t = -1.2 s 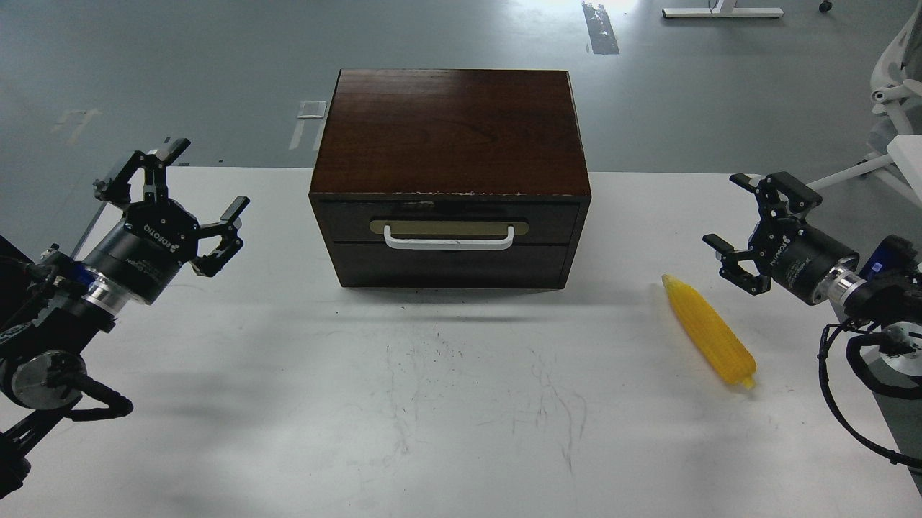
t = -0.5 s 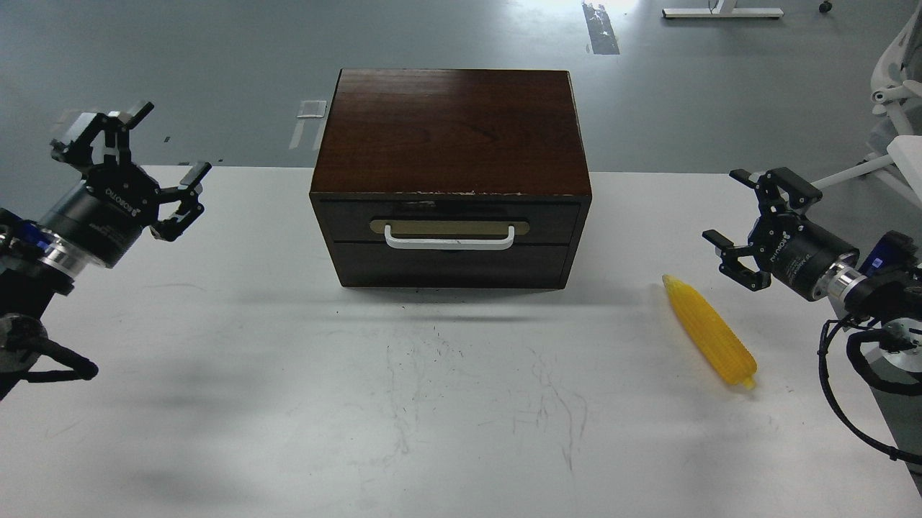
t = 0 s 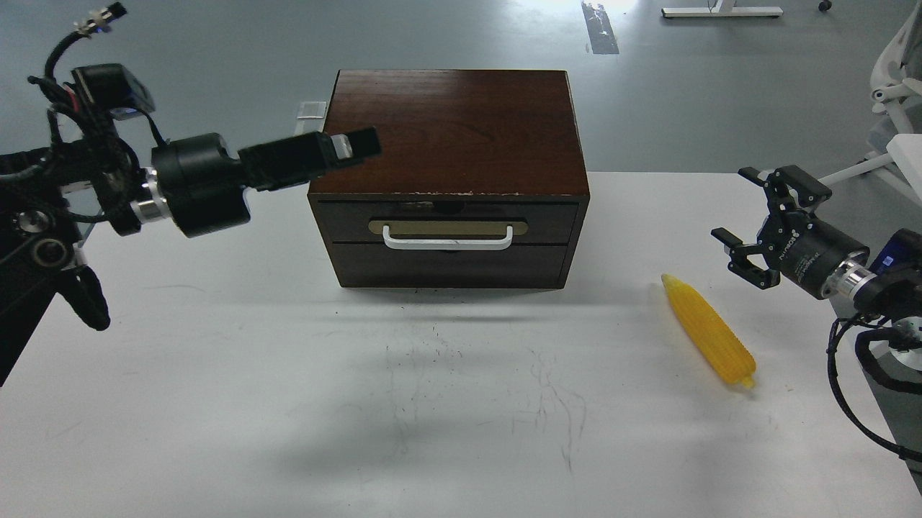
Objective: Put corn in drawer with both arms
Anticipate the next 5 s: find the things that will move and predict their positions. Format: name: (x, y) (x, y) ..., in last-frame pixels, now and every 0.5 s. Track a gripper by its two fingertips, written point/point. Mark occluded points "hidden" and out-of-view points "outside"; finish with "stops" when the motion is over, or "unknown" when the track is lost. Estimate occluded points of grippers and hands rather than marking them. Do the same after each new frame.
wooden drawer with white handle: (449, 222) (449, 222) (449, 222) (449, 222) (449, 226) (453, 239) (455, 254) (450, 259) stops
robot's left gripper: (381, 142)/(368, 153) (500, 304)/(478, 241) (473, 302)/(454, 244) (464, 296)/(442, 240) (462, 316)/(442, 260) (464, 375)/(454, 310) (465, 395)/(459, 324) (473, 360)/(468, 287) (456, 196)/(431, 196) (232, 120)/(266, 181) (181, 149)/(225, 202)
robot's right gripper: (745, 174)/(718, 230) (748, 173)/(721, 229) (752, 172)/(725, 228) (758, 171)/(731, 227) (761, 172)/(734, 229) (761, 175)/(733, 231) (764, 176)/(736, 232) (765, 175)/(737, 231) (782, 170)/(753, 227) (754, 190)/(739, 245) (715, 260)/(746, 288)

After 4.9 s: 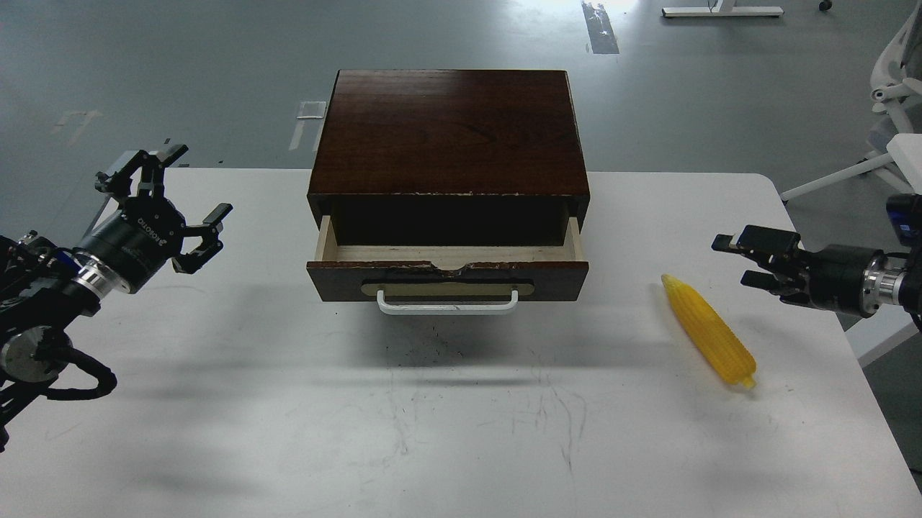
yellow corn cob: (710, 331) (710, 331) (710, 323) (692, 252) (558, 123) (453, 189) (447, 218) (449, 242) (455, 248) stops
robot's left gripper: (183, 148)/(226, 202) (176, 147)/(221, 200) (174, 146)/(219, 200) (170, 143)/(215, 197) (156, 135)/(204, 190) (146, 135)/(194, 189) (146, 135)/(194, 190) (146, 136)/(194, 190) (145, 134)/(193, 189) (152, 134)/(199, 189) (165, 147)/(210, 200)
robot's right gripper: (721, 237)/(744, 273) (704, 309)/(746, 312) (708, 339)/(715, 339) (705, 264)/(705, 264) (577, 138)/(577, 138) (469, 203)/(469, 203) (466, 245)/(470, 216) (468, 255)/(474, 210) (444, 222)/(467, 165) (551, 2)/(576, 42) (720, 79)/(691, 136)

